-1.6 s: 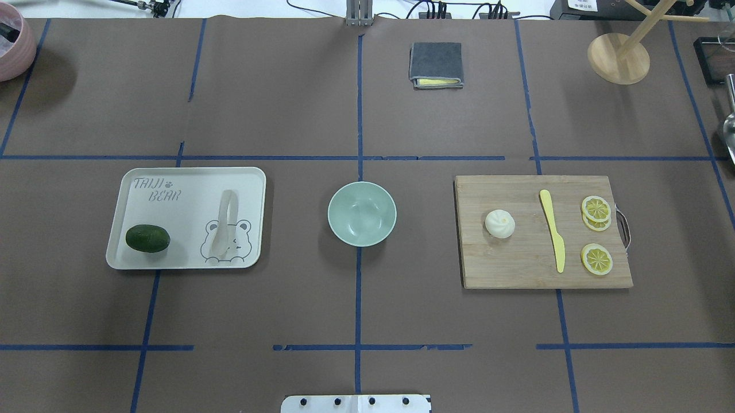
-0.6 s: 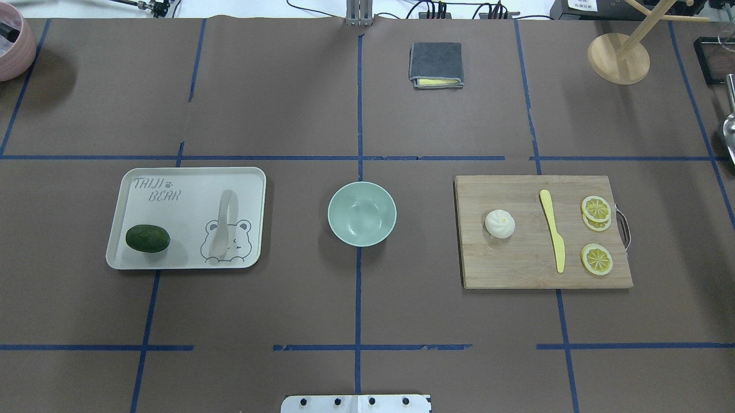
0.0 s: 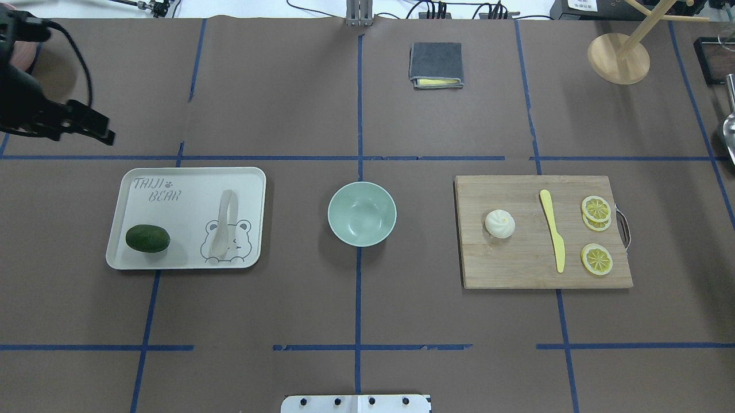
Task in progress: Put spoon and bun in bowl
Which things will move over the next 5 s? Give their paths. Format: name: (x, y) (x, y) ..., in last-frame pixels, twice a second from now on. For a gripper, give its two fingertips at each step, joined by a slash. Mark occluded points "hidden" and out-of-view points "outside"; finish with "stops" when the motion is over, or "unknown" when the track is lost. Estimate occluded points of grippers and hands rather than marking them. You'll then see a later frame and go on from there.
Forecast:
white ceramic spoon: (222, 226) (222, 226) (222, 226) (222, 226) (222, 226) (222, 226) (217, 215) (213, 205) (211, 194) (229, 186) (248, 178)
robot's left gripper: (58, 135)/(108, 140) (168, 178)/(214, 179) (192, 194)/(233, 196) (203, 209)/(242, 211) (205, 211)/(242, 214) (210, 213)/(238, 215) (211, 214)/(235, 215) (220, 211)/(227, 211) (209, 182)/(217, 182) (238, 159)/(247, 157) (257, 158)/(265, 156)
robot's right gripper: outside outside (714, 133)/outside (647, 150)/(693, 158) (622, 156)/(666, 164) (617, 157)/(662, 165) (616, 157)/(661, 165) (614, 159)/(658, 166) (564, 178)/(610, 183) (495, 215)/(539, 217) (474, 222)/(516, 224)

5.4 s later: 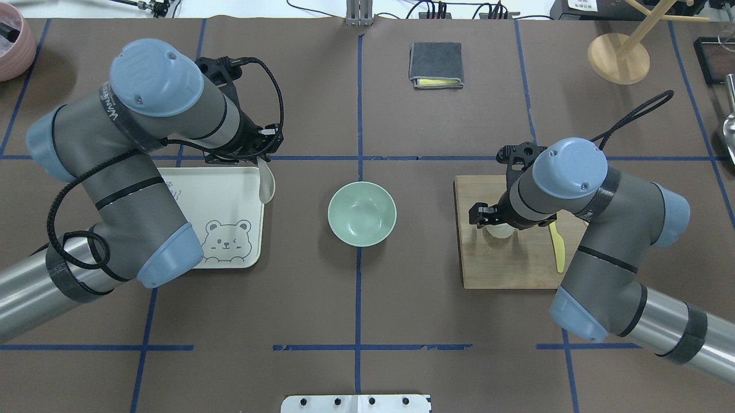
white ceramic spoon: (263, 171) (270, 174) (311, 187) (353, 200) (363, 205) stops
round white bun: (500, 224) (505, 220) (516, 202) (527, 184) (528, 178) (519, 175) (474, 183) (404, 197) (368, 200) (351, 198) (339, 195)
robot's left gripper: (258, 159)/(266, 156) (262, 161)/(270, 159) (303, 171)/(311, 168) (347, 188)/(354, 185) (353, 191)/(361, 188) (335, 187)/(364, 177) (279, 156)/(324, 146) (201, 119)/(252, 117) (155, 91)/(209, 94) (140, 81)/(195, 85) (140, 81)/(194, 85)
robot's right gripper: (480, 223)/(520, 225) (496, 218)/(513, 219) (509, 202)/(516, 203) (525, 177)/(530, 178) (525, 173)/(530, 174) (519, 171)/(524, 172) (472, 181)/(477, 182) (404, 191)/(409, 192) (364, 193)/(370, 194) (351, 192)/(360, 193) (334, 186)/(376, 195)

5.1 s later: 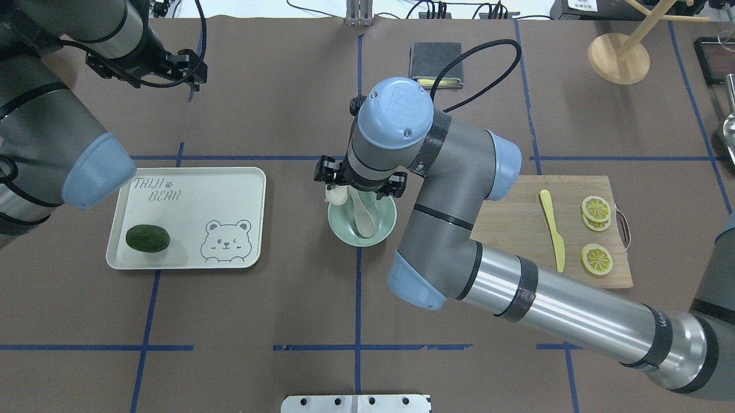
round white bun: (336, 194) (368, 225) stops
robot's left gripper: (140, 82)/(195, 85) (142, 82)/(196, 86) (138, 81)/(192, 86) (73, 52)/(132, 64) outside outside outside outside outside stops
robot's right gripper: (333, 186)/(378, 195) (341, 188)/(385, 197) (360, 177)/(406, 185) (451, 153)/(502, 154) (587, 129)/(639, 124) (722, 133)/outside outside outside outside outside outside

